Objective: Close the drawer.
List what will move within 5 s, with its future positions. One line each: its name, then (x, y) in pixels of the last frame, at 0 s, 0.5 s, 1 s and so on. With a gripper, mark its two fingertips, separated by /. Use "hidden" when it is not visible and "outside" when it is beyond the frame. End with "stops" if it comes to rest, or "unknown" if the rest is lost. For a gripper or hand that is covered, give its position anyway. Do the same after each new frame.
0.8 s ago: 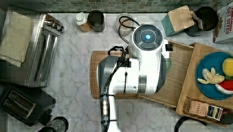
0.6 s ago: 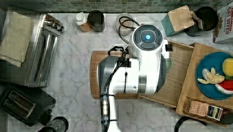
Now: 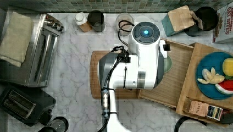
wooden drawer with black handle: (166, 72) (166, 72) (166, 72) (166, 72) (166, 72) (166, 72) (166, 72) (170, 73) (177, 75) (186, 78) (199, 81)
small green bowl: (162, 63) (162, 63) (162, 63) (162, 63) (162, 63) (162, 63) (162, 63) (166, 65) (173, 67) (179, 68) hidden
gripper: (139, 66)/(136, 64) (137, 54)/(134, 52) (134, 50)/(131, 49) (133, 49)/(130, 48) (133, 54)/(130, 52) (134, 60)/(131, 59) (135, 58)/(132, 57) (138, 59)/(136, 58) (144, 59)/(141, 58) (159, 64)/(156, 63) (176, 69)/(173, 68)

